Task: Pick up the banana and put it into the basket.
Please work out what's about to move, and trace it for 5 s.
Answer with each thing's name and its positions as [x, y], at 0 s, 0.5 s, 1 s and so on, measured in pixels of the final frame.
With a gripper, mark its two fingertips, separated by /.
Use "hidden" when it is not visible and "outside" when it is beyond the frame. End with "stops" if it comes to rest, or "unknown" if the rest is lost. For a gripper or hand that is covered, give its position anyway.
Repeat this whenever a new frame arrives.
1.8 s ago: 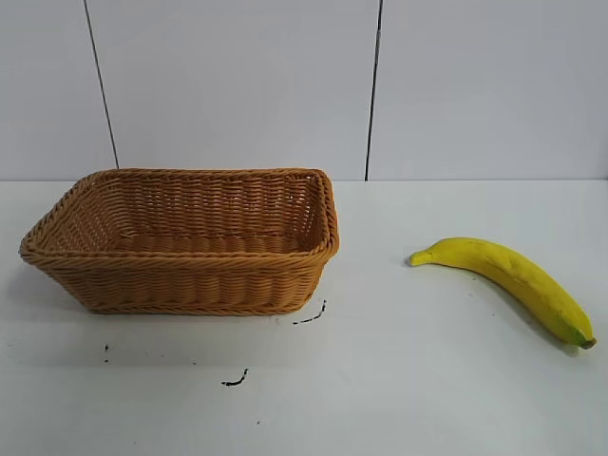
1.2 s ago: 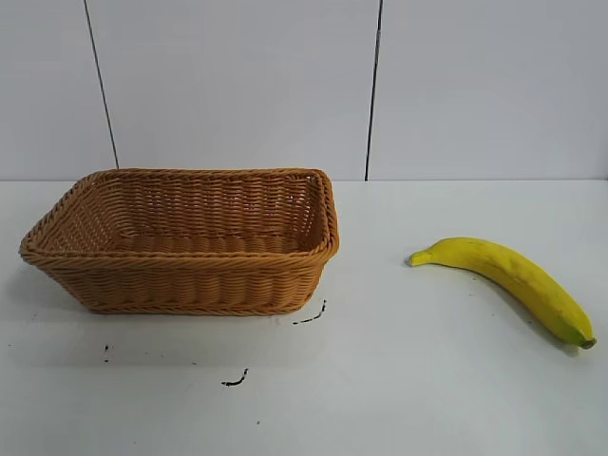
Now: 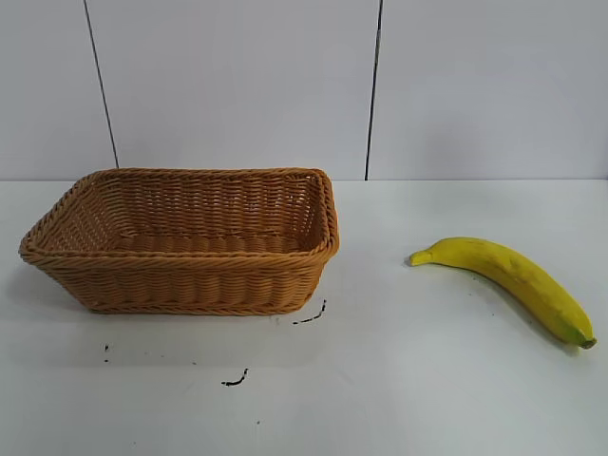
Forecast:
yellow banana: [513, 278] [513, 278] [513, 278] [513, 278] [513, 278] [512, 271] [510, 259] [502, 178] [486, 103] [392, 95] [297, 87]
black robot gripper: outside [542, 172]/[606, 161] [499, 184]/[566, 171] [491, 236]/[553, 219] [478, 278]/[539, 262] [489, 278]/[539, 261] [499, 271]/[538, 253] [492, 190]/[531, 172] [477, 115]/[517, 97] [386, 109]/[418, 91] [295, 103]/[320, 84]

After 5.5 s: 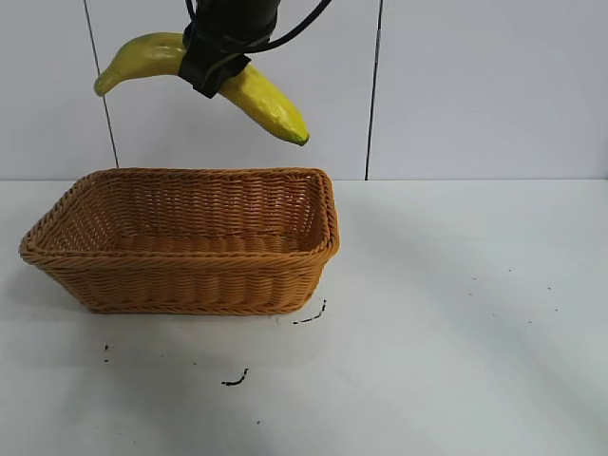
yellow banana: [206, 79] [197, 147] [189, 198] [188, 236] stops
black robot gripper: [208, 97]/[226, 78] [199, 165]/[218, 146] [183, 217]/[204, 198] [176, 237]/[201, 214] [240, 194]/[281, 177] [307, 148]/[365, 137] [383, 109]/[455, 104] [443, 124]/[523, 120] [508, 150]/[589, 148] outside outside

